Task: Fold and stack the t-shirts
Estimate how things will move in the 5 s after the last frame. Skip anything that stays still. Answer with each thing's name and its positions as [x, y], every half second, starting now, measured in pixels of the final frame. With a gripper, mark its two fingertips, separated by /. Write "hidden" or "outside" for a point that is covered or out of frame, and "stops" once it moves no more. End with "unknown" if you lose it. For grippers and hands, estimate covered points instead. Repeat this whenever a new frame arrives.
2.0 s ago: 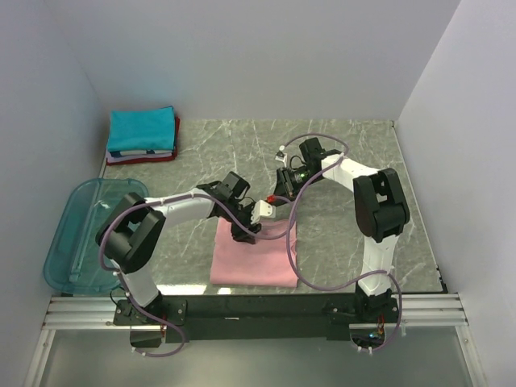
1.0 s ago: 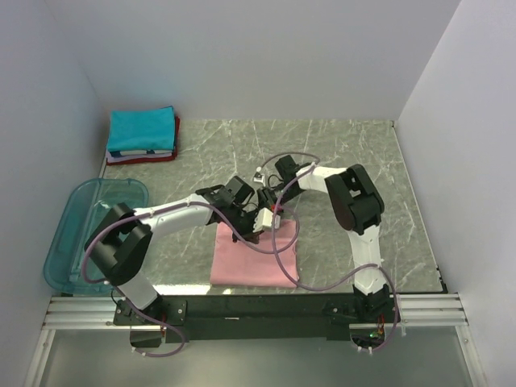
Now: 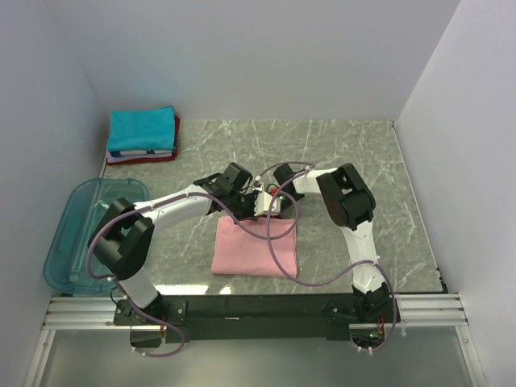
folded pink t-shirt: [255, 246] [255, 244] [256, 242] [256, 242] [256, 242] [256, 242] [256, 242] [255, 241] [254, 233] [260, 220] [262, 216]
robot's left gripper: [257, 219]/[257, 219] [256, 211]/[256, 219] [235, 202]/[238, 211] [221, 202]/[225, 208] [223, 208]/[227, 213] [225, 208]/[229, 213] [227, 210]/[229, 212] [227, 211]/[227, 211] [221, 200]/[221, 200] [221, 188]/[224, 190] [232, 174]/[242, 175]
robot's right gripper: [253, 234]/[253, 234] [253, 226]/[256, 227] [265, 198]/[275, 194] [285, 208]/[293, 204] [286, 217]/[293, 213] [286, 218]/[292, 214] [287, 218]/[293, 214] [291, 216]/[291, 216] [296, 212]/[296, 212] [298, 194]/[299, 193] [277, 178]/[289, 178]

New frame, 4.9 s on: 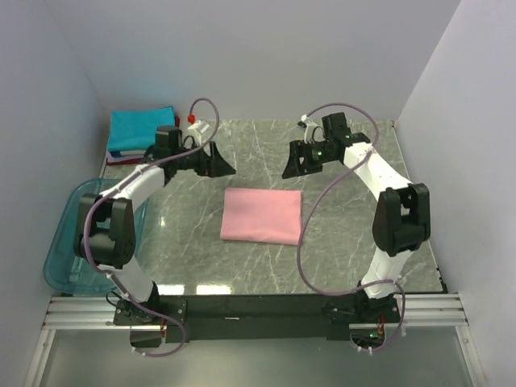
folded pink t-shirt: [262, 216] [261, 215] [264, 211] [265, 210] [267, 210] [270, 210] stops
robot's left gripper: [224, 170]/[236, 172] [244, 195]/[253, 185] [239, 201]/[246, 195] [237, 222]/[245, 211] [251, 224]/[257, 221] [239, 228]/[246, 219] [203, 172]/[217, 172] [154, 151]/[177, 147] [155, 168]/[178, 164] [171, 185]/[191, 178] [201, 204]/[215, 191]
robot's right gripper: [282, 177]/[295, 175] [271, 192]/[280, 199] [268, 196]/[278, 203] [272, 214]/[282, 223] [265, 229]/[274, 235] [279, 227]/[286, 235] [276, 205]/[284, 204] [233, 221]/[238, 214] [228, 236]/[231, 230] [232, 232]/[232, 232] [232, 218]/[232, 218]

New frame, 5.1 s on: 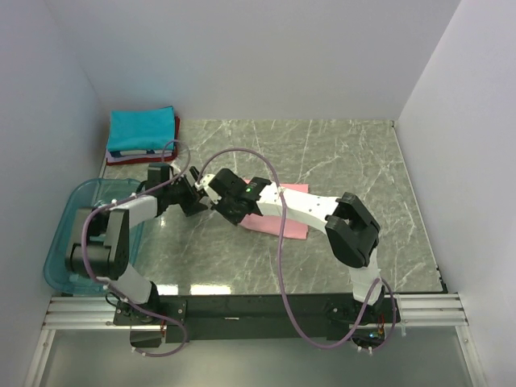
folded pink t-shirt: [272, 209] [270, 210] [266, 209] [260, 204] [232, 159] [198, 129] [189, 123] [182, 111] [181, 108] [172, 105] [157, 108]
robot's left gripper: [208, 207]/[221, 192] [231, 212]/[240, 197] [240, 205]/[244, 198] [239, 189]/[239, 189] [216, 143]/[216, 143] [189, 112]/[189, 112] [183, 107]/[183, 107] [179, 94]/[179, 94] [175, 92]/[175, 92] [167, 88]/[167, 88] [146, 91]/[146, 91]
robot's right gripper: [232, 218]/[232, 218] [231, 216]/[231, 216] [225, 208]/[225, 208] [222, 215]/[238, 200] [269, 185]/[289, 172] [278, 193]/[299, 180] stops

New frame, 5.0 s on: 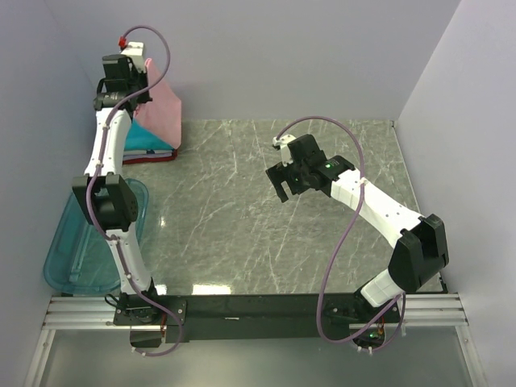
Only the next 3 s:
folded pink t-shirt: [157, 108] [150, 115] [147, 121] [145, 124] [140, 126] stops
robot's left gripper: [147, 91]/[147, 91] [134, 100]/[134, 100] [125, 106]/[125, 106] [123, 112]/[123, 112] [94, 99]/[117, 104] [101, 90]/[131, 95] [180, 160]/[206, 167]
robot's right gripper: [279, 194]/[301, 181] [279, 194]/[301, 181] [279, 195]/[300, 182] [279, 196]/[300, 183] [280, 195]/[302, 183] [304, 169]/[328, 163] [325, 186]/[347, 184]

